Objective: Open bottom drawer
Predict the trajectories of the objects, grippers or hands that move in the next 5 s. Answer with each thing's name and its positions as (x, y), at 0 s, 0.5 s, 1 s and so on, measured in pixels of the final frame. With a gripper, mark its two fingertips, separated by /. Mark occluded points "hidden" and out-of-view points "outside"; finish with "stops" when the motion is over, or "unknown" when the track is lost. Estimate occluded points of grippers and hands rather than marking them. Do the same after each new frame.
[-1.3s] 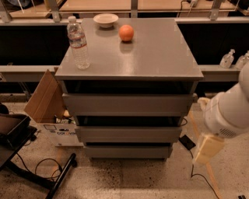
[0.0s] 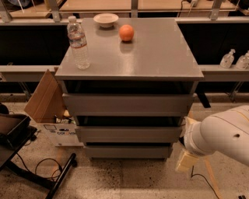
robot gripper: (186, 119)/(179, 169) (178, 126)/(171, 172) (167, 134)/(161, 176) (162, 134)/(158, 174) (162, 135)/(159, 175) (156, 140)/(153, 178) (149, 144)/(148, 180) (145, 146)/(144, 179) (143, 147)/(143, 178) (143, 145)/(143, 175) (142, 144)/(142, 173)

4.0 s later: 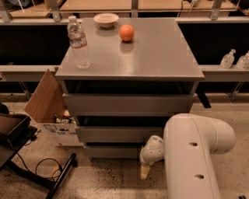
gray drawer: (128, 152) (128, 152) (128, 152) (128, 152) (128, 152) (128, 153) (128, 154) (128, 156) stops
robot gripper: (143, 147)/(143, 178) (143, 145)/(143, 175) (142, 144)/(142, 173) (141, 144)/(140, 170) (140, 144)/(139, 167) (138, 147)/(138, 160) (138, 151)/(138, 159) (138, 153)/(138, 160) (138, 155)/(138, 161) stops

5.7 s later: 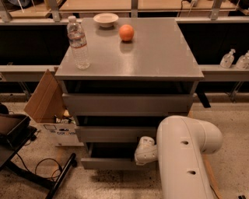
gray drawer: (128, 157) (128, 157) (128, 157) (128, 157) (128, 161) (128, 166) stops
robot gripper: (138, 156)/(138, 162) (138, 151)/(138, 168) (139, 145)/(139, 176) (142, 150)/(141, 175) (144, 156)/(144, 177) (145, 161)/(146, 181) (145, 163)/(146, 183) (145, 168)/(146, 177) (148, 165)/(148, 170) (151, 162)/(151, 166) (153, 165)/(153, 169)

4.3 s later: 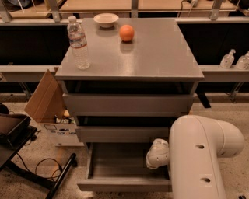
robot gripper: (150, 161)/(150, 165) (152, 164)/(153, 168) (154, 171)/(154, 175) (156, 178)/(156, 182) (157, 180)/(157, 184) (158, 180)/(158, 184) (163, 182)/(163, 186) (166, 183)/(166, 188) (167, 178)/(167, 191) (168, 170)/(169, 197) (168, 167)/(169, 197)

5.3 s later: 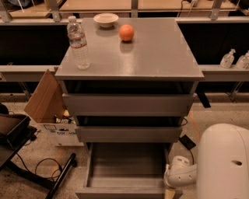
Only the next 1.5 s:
robot gripper: (167, 165)/(168, 197) (170, 161)/(174, 197) (181, 163)/(186, 197) (189, 166)/(194, 197)

